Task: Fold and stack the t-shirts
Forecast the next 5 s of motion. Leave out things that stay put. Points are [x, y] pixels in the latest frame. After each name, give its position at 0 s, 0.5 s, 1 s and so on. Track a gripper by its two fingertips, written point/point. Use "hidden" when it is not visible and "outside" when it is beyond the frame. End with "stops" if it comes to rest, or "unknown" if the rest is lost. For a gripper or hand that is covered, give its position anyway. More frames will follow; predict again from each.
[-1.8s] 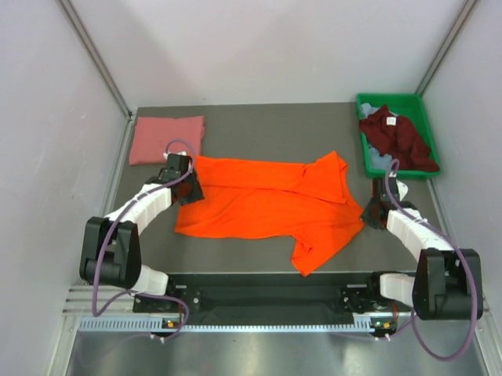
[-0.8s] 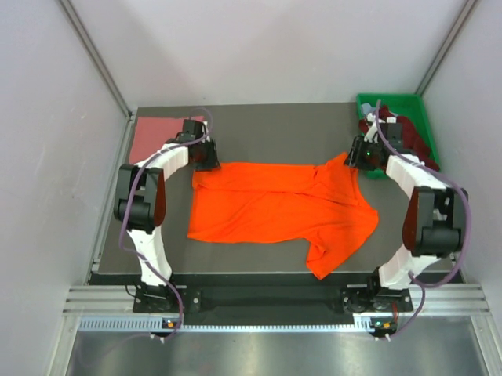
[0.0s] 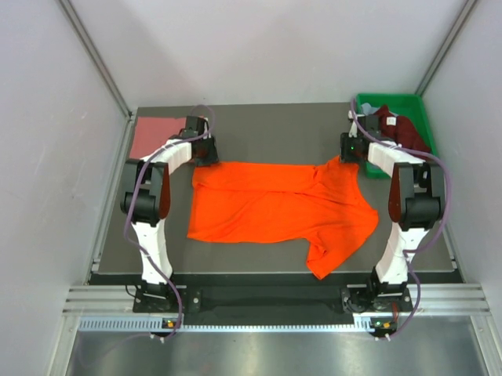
robot's left gripper: [210, 165]/[218, 163] [209, 163]/[217, 161] [205, 163]/[213, 161] [201, 163]/[210, 161] [198, 147]/[208, 145] [210, 173]/[219, 170] stops
robot's right gripper: [340, 161]/[349, 161] [340, 158]/[347, 158] [350, 160]/[350, 160] [359, 160]/[359, 160] [348, 155]/[358, 156] [317, 179]/[324, 177] [316, 184]/[323, 182] [317, 180]/[324, 177] [318, 182]/[322, 180] [312, 188]/[312, 188] [320, 202]/[325, 200]

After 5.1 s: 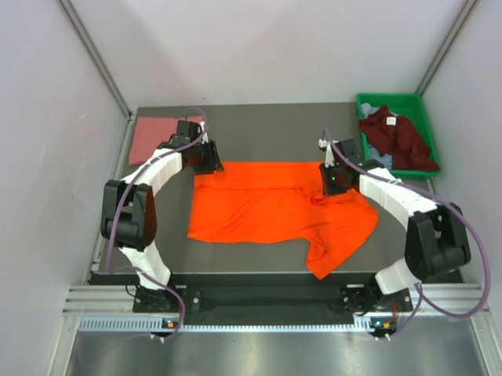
robot's left gripper: [214, 172]/[224, 170] [232, 179]/[241, 177] [231, 182]/[240, 180] [233, 181]/[242, 179] [229, 181]/[238, 180] [216, 183]/[225, 180] [215, 165]/[223, 161] [215, 169]/[223, 166] [215, 169]/[223, 166] [209, 170]/[217, 166] [208, 171]/[216, 167]
robot's right gripper: [325, 193]/[328, 192] [334, 183]/[335, 183] [347, 201]/[349, 201] [342, 191]/[343, 191] [347, 202]/[347, 202] [333, 194]/[333, 194] [358, 173]/[363, 176] [354, 180]/[359, 185] [358, 187]/[358, 187] [360, 194]/[361, 195] [352, 158]/[352, 158]

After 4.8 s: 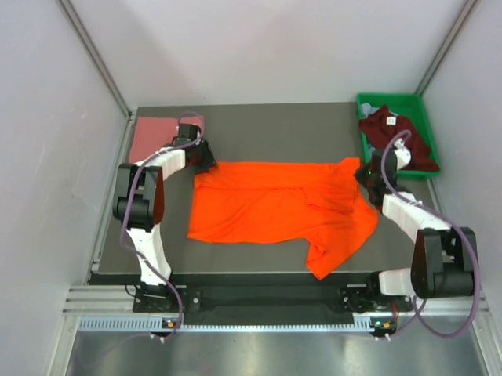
robot's left gripper: [208, 171]/[217, 167] [200, 174]/[209, 171] [193, 179]/[200, 174] [186, 178]/[195, 174] [193, 190]/[201, 186] [181, 197]/[190, 193] [191, 180]/[201, 176] [213, 200]/[223, 198] [228, 206]/[236, 205] [223, 204]/[232, 202] [217, 205]/[226, 202]
robot's right gripper: [358, 171]/[359, 171] [347, 171]/[347, 171] [347, 172]/[348, 172] [339, 162]/[341, 164] [333, 175]/[335, 175] [337, 185]/[339, 186] [338, 184]/[344, 187] [322, 240]/[330, 242] [320, 260]/[326, 264] [323, 271]/[329, 276] [323, 272]/[329, 277]

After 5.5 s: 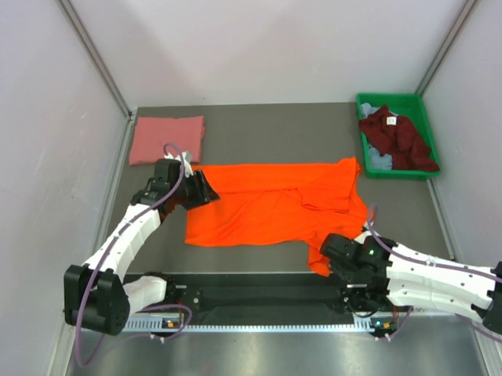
orange t-shirt: [287, 208] [286, 208] [286, 208] [286, 208] [284, 206] [282, 205] [282, 205] [282, 205] [282, 205] [281, 204] [279, 201]
robot's left gripper: [209, 202]/[219, 198] [236, 207]/[243, 205] [290, 230]/[297, 231] [309, 239]/[316, 241] [204, 197]/[218, 190] [184, 226]/[196, 217] [185, 242]/[191, 235] [183, 238]/[188, 232] [186, 249]/[191, 243] [186, 239]/[186, 239] [185, 230]/[185, 230]
robot's right gripper: [332, 267]/[332, 267] [337, 261]/[337, 261] [335, 257]/[335, 257] [338, 257]/[338, 257] [341, 234]/[341, 234] [343, 237]/[343, 237] [337, 235]/[337, 235] [337, 236]/[337, 236] [338, 235]/[338, 235] [352, 226]/[352, 226] [361, 217]/[361, 217]

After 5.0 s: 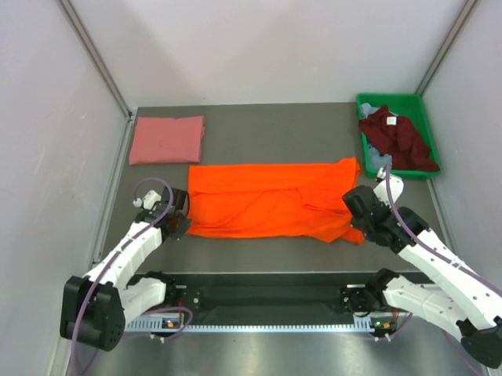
robot's left gripper: [185, 229]/[185, 229] [186, 208]/[186, 208] [186, 202]/[186, 202] [189, 199]/[189, 199] [187, 197]/[187, 197] [189, 194]/[189, 194] [179, 182]/[190, 175] [190, 213]/[200, 207] [188, 215]/[196, 210] [186, 212]/[186, 212] [175, 216]/[189, 208]
robot's right gripper: [362, 216]/[362, 216] [362, 197]/[362, 197] [360, 185]/[360, 185] [354, 183]/[354, 183] [353, 177]/[353, 177] [349, 173]/[349, 173] [342, 170]/[352, 172] [358, 204]/[366, 209] [355, 219]/[363, 224] [361, 219]/[368, 224] [336, 206]/[343, 211]

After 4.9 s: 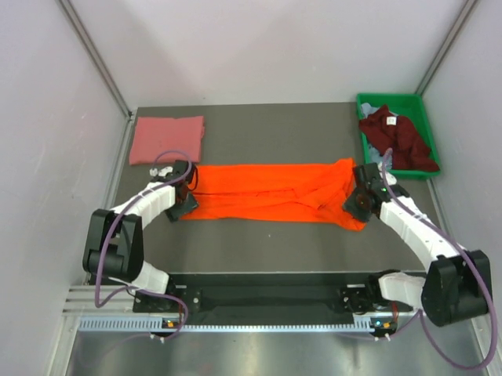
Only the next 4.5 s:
robot's left gripper: [177, 219]/[189, 212] [191, 199]/[206, 191] [198, 203]/[212, 196] [199, 203]/[213, 195] [199, 203]/[213, 196] [198, 203]/[211, 195] [191, 206]/[204, 198] [187, 210]/[201, 202] [182, 211]/[195, 203] [180, 210]/[195, 201]
robot's right gripper: [346, 210]/[353, 215] [320, 201]/[328, 208] [318, 204]/[325, 211] [317, 202]/[323, 208] [315, 201]/[320, 206] [317, 199]/[317, 199] [311, 178]/[311, 178] [300, 174]/[300, 174] [299, 166]/[299, 166] [319, 171]/[326, 175]

